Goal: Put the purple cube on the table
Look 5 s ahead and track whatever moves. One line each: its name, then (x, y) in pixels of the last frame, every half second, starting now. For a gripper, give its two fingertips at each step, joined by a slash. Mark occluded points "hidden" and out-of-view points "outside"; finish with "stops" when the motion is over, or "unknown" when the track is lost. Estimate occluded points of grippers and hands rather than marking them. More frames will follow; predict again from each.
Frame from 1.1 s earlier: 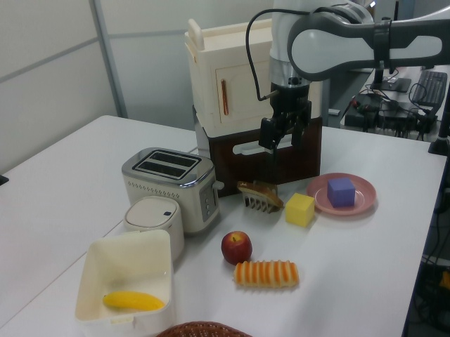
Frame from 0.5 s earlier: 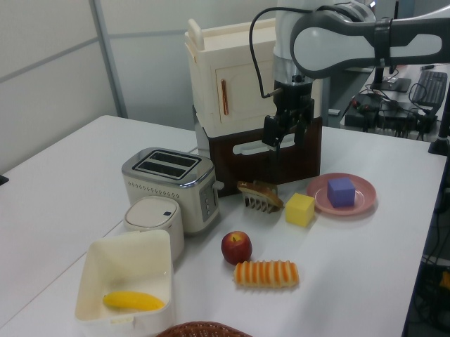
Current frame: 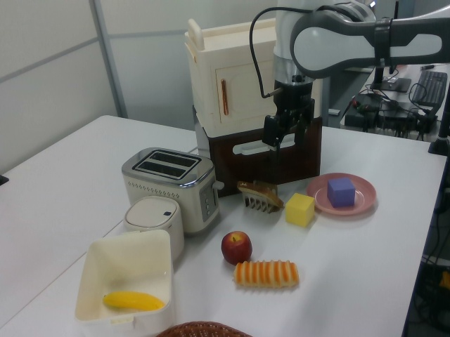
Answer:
gripper: (298, 144)/(275, 158) (298, 144)/(275, 158) (298, 144)/(275, 158) (312, 135)/(287, 148) (344, 129)/(318, 139) (353, 137)/(326, 148) (356, 156)/(331, 168) (354, 170)/(329, 182) (350, 180)/(326, 191) (348, 184)/(329, 194) (346, 186)/(331, 193)

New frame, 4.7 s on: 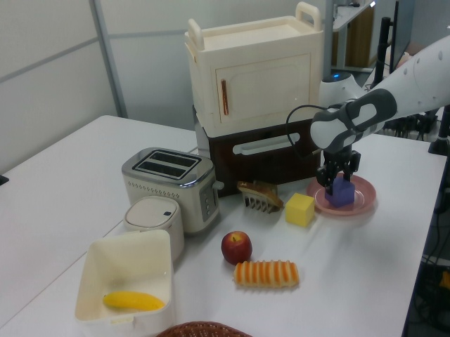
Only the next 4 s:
purple cube: (340, 192) (338, 191) (320, 179) (295, 189) (279, 197) (276, 231) (263, 227) stops
gripper: (346, 186)/(331, 193) (346, 185)/(330, 192) (326, 172)/(311, 180) (301, 182)/(286, 190) (285, 188)/(270, 198) (284, 187)/(264, 202) (282, 176)/(259, 191) (300, 105)/(275, 116) (300, 136)/(276, 150)

